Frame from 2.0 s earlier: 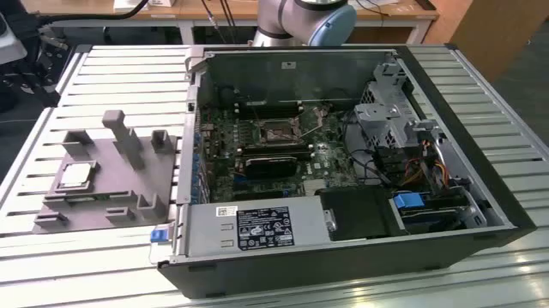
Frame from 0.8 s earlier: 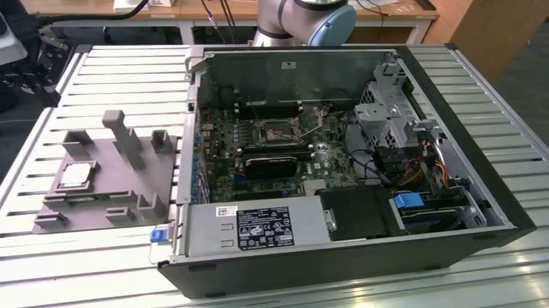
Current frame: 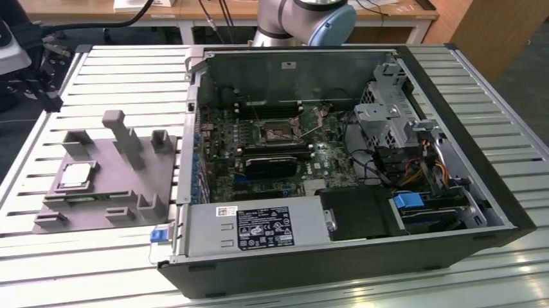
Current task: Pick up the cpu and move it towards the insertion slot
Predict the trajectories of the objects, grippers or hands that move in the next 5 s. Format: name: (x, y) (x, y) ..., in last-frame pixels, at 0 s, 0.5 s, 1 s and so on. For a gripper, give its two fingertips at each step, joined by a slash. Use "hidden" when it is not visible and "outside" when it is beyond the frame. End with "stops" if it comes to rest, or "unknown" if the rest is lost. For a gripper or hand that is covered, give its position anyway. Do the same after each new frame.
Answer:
gripper: (61, 118)/(61, 118) (63, 122)/(63, 122) (65, 125)/(65, 125) (66, 129)/(66, 129) (67, 132)/(67, 132) (67, 135)/(67, 135) (67, 139)/(67, 139) (68, 142)/(68, 142) (69, 146)/(69, 146) (71, 149)/(71, 149) (72, 153)/(72, 153)

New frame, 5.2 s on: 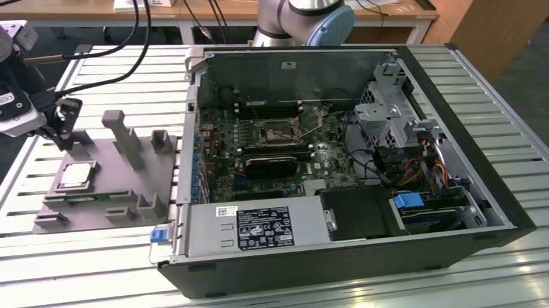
gripper: (72, 154)/(72, 155) (72, 159)/(72, 159) (73, 163)/(73, 163) (74, 167)/(74, 167) (73, 170)/(73, 170) (74, 174)/(74, 174) (75, 177)/(75, 177) (76, 180)/(76, 180) (76, 180)/(76, 180) (76, 180)/(76, 181) (82, 180)/(71, 181)

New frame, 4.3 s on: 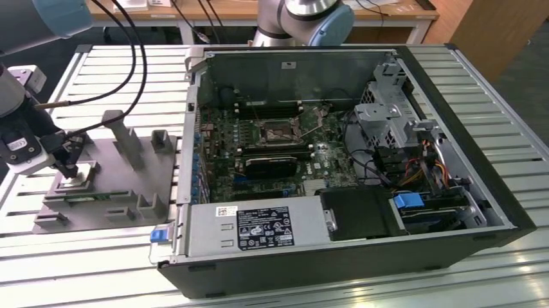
gripper: (76, 180)/(76, 180) (80, 180)/(72, 181) (85, 179)/(67, 181) (89, 178)/(61, 181) (91, 178)/(60, 182) (92, 179)/(62, 183) (93, 181)/(63, 184) (94, 181)/(64, 184) stops

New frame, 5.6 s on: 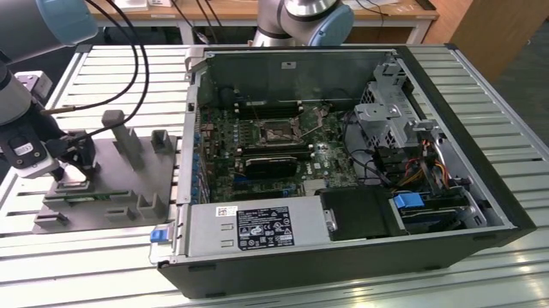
silver square CPU: (75, 173) (72, 170) (69, 167) (64, 163) (60, 158) (56, 154) (51, 149) (45, 143) (39, 136) (32, 129) (25, 121)
gripper: (91, 180)/(66, 183) (89, 178)/(64, 180) (86, 174)/(61, 177) (83, 171)/(58, 174) (80, 167)/(54, 170) (76, 163)/(50, 165) (72, 157)/(44, 160) (66, 151)/(38, 153) (61, 145)/(32, 147) (56, 138)/(26, 141) (50, 131)/(19, 133)

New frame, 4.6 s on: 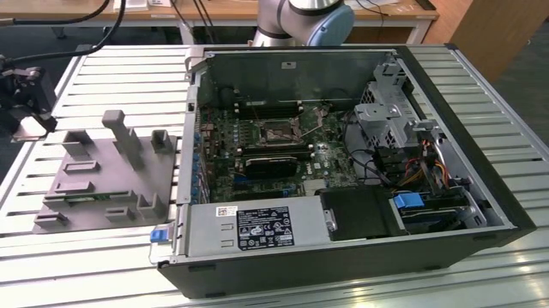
silver square CPU: (31, 127) (23, 119) (16, 111) (9, 103) (6, 94) (3, 86) (1, 79) (4, 79) (7, 79) (11, 79) (17, 79)
gripper: (55, 137)/(24, 139) (49, 129)/(17, 132) (43, 121)/(10, 124) (36, 113)/(3, 116) (29, 105)/outside (22, 96)/outside (19, 91)/outside (21, 91)/outside (29, 91)/outside (37, 91)/(2, 94) (47, 90)/(12, 93)

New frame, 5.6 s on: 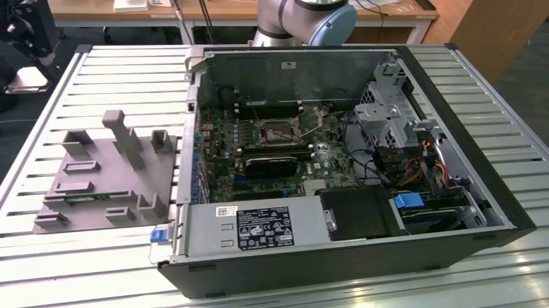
silver square CPU: (28, 79) (37, 78) (45, 78) (54, 78) (67, 77) (78, 77) (89, 77) (101, 77) (112, 76) (124, 76) (131, 76)
gripper: (58, 90)/(23, 93) (66, 90)/(31, 93) (74, 89)/(40, 92) (84, 89)/(49, 92) (93, 89)/(59, 91) (104, 88)/(69, 91) (114, 88)/(80, 91) (125, 87)/(91, 90) (136, 87)/(103, 90) (148, 87)/(115, 89) (159, 86)/(126, 89)

